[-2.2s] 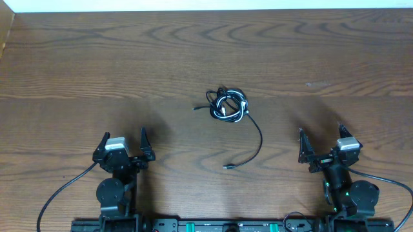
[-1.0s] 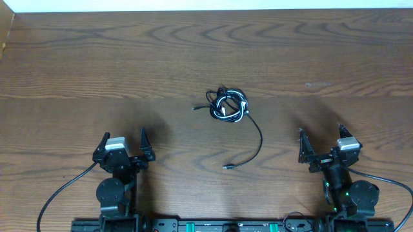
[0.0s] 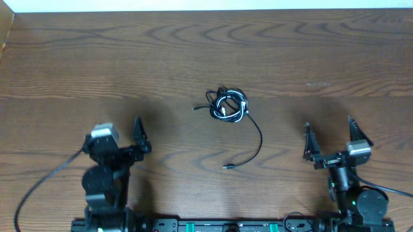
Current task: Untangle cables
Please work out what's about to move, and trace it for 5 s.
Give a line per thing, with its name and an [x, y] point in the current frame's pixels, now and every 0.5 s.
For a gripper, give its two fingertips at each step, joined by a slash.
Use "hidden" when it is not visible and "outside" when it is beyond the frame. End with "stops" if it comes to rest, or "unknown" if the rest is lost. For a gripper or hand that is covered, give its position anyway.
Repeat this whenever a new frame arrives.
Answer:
black cable: [231, 111] [231, 111] [231, 111] [232, 112] [232, 113] [232, 108] [232, 94] [233, 83] [235, 84] [243, 81] [244, 80]
white cable: [230, 106] [230, 106] [230, 106] [230, 106] [230, 106] [231, 101] [233, 87] [234, 76] [235, 77] [245, 75] [247, 74]
robot's left gripper: [105, 123]/[140, 118] [122, 95]/[157, 95] [181, 85]/[211, 91] [212, 86]/[239, 89] [230, 106]/[249, 105] [237, 101]/[238, 101] [231, 72]/[232, 71] [229, 73]/[230, 72] [235, 76]/[236, 76] [229, 73]/[229, 72] [171, 52]/[172, 52]
robot's right gripper: [309, 126]/[348, 119] [308, 108]/[346, 96] [302, 77]/[335, 69] [298, 73]/[329, 68] [298, 72]/[328, 69] [299, 72]/[327, 69] [276, 73]/[298, 68] [246, 76]/[264, 67] [234, 76]/[250, 68] [254, 75]/[257, 75] [268, 78]/[271, 79]

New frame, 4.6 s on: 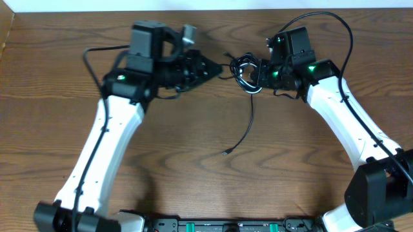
black cable: [245, 81] [244, 80] [245, 78] [241, 96] [232, 121] [232, 121] [232, 121] [232, 121] [231, 123] [231, 119] [237, 89]
white cable: [248, 74] [247, 75] [247, 73] [239, 93] [228, 119] [228, 119] [228, 119] [228, 119] [227, 121] [228, 116] [233, 86]
robot's left gripper: [220, 69]/[220, 68] [171, 54]/[172, 53] [192, 72]/[197, 70] [217, 54]/[224, 52] [207, 80]/[219, 77] [214, 95]/[231, 100] [216, 105]/[229, 112] [220, 99]/[235, 104] [221, 107]/[233, 112] [223, 113]/[224, 114] [226, 53]/[227, 53]
robot's right gripper: [253, 76]/[256, 76] [264, 77]/[266, 77] [252, 66]/[254, 67] [258, 61]/[259, 62] [268, 75]/[275, 78] [277, 76]/[289, 80] [284, 77]/[298, 81] [284, 77]/[298, 82] [284, 79]/[299, 83] [285, 79]/[300, 84] [271, 80]/[286, 83]

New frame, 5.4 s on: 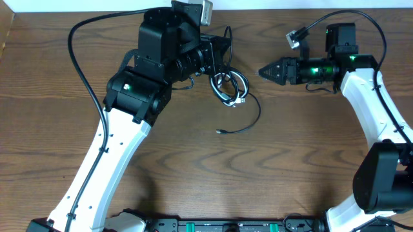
black cable: [232, 90] [233, 84] [233, 77] [243, 79] [248, 91] [249, 101] [242, 108] [235, 115] [231, 119] stops
white cable: [230, 87] [232, 81] [234, 76] [251, 80] [254, 88] [252, 94] [243, 101] [235, 107] [230, 111] stops
robot's left gripper: [228, 41]/[229, 41] [229, 41]/[231, 41] [221, 39]/[223, 40] [187, 68]/[188, 68] [219, 80]/[220, 80] [232, 91]/[233, 91] [204, 100]/[231, 98] [166, 90]/[191, 80] [183, 92]/[203, 86] [191, 93]/[208, 86] [204, 108]/[221, 102]
robot's right gripper: [259, 72]/[270, 72] [237, 77]/[246, 71] [246, 72]/[246, 72] [270, 76]/[270, 76] [268, 78]/[268, 78] [261, 81]/[261, 81] [258, 87]/[258, 87] [224, 102]/[240, 101] [240, 79]/[252, 79] [230, 96]/[235, 95] [230, 99]/[232, 99]

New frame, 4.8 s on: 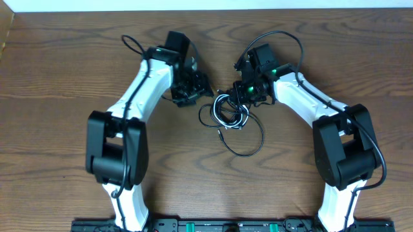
black cable: [231, 119] [231, 119] [230, 118] [232, 115] [232, 115] [229, 112] [226, 106] [230, 101] [241, 93] [250, 86] [237, 84]
white cable: [230, 111] [230, 111] [231, 112] [230, 111] [230, 111] [230, 106] [224, 99] [224, 94] [223, 85] [218, 76] [203, 70]
robot's left gripper: [198, 104]/[214, 97] [210, 108]/[226, 104] [211, 114]/[222, 111] [216, 113]/[217, 113] [216, 113]/[217, 112] [219, 104]/[220, 104] [222, 92]/[223, 92] [223, 92]/[224, 92] [221, 90]/[222, 90] [205, 78]/[206, 78] [182, 65]/[183, 65]
robot's right gripper: [230, 99]/[233, 99] [230, 100]/[231, 100] [229, 100]/[229, 100] [244, 80]/[244, 80] [281, 61]/[282, 61] [267, 68]/[275, 69] [243, 76]/[247, 76] [227, 85]/[233, 84] [256, 84]/[256, 84] [306, 89]/[306, 89] [318, 94]/[318, 95]

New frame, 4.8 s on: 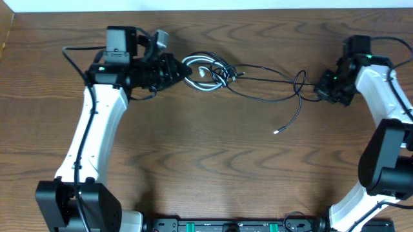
black cable: [254, 83] [212, 85] [201, 87] [198, 90] [199, 83] [185, 76] [164, 82] [183, 87] [201, 91] [207, 88] [213, 80]
white cable: [208, 73] [195, 67] [195, 68] [197, 72] [200, 69] [187, 60] [172, 61] [190, 68] [208, 75] [211, 73] [212, 68]
robot's left gripper: [188, 70]/[188, 70] [178, 59]/[179, 59] [197, 65]/[198, 64] [197, 65]/[198, 64] [197, 63]/[198, 63] [171, 35]/[172, 34] [178, 42]/[179, 41] [210, 61]/[210, 61] [215, 59]/[216, 59] stops
robot's right gripper: [321, 96]/[321, 96] [306, 80]/[318, 84] [261, 67]/[276, 65] [219, 73]/[234, 71] [210, 81]/[222, 81] [269, 85]/[276, 87] [251, 79]/[260, 79] [236, 60]/[246, 59] [224, 68]/[232, 64] [209, 74]/[218, 74] [212, 64]/[213, 64]

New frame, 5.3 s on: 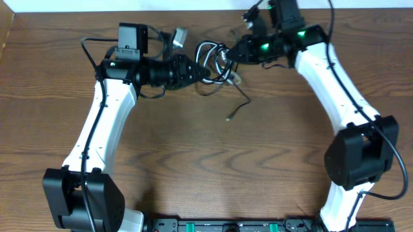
black cable: [222, 73] [221, 86] [216, 91] [210, 96] [188, 111] [197, 112] [206, 113] [214, 113] [214, 113] [217, 113] [220, 112]
white cable: [216, 64] [215, 83] [205, 92] [195, 99] [177, 112] [186, 114] [195, 115] [204, 117] [204, 117] [206, 116] [209, 116]
robot's left gripper: [209, 73]/[209, 73] [197, 91]/[198, 91] [187, 94]/[188, 94] [180, 97]/[181, 97] [181, 96]/[184, 96] [182, 105]/[209, 105] [175, 106]/[193, 103] [176, 117]/[188, 113] [192, 119]/[203, 115] [206, 118]/[213, 116] [214, 117]/[226, 115]
robot's right gripper: [229, 55]/[229, 55] [254, 40]/[254, 40] [261, 30]/[261, 30] [335, 6]/[335, 6] [341, 16]/[344, 18] [307, 29]/[319, 33] [252, 60]/[265, 61] [211, 97]/[221, 96] [210, 104]/[219, 104] [234, 92]/[241, 93] [238, 90]/[246, 90]

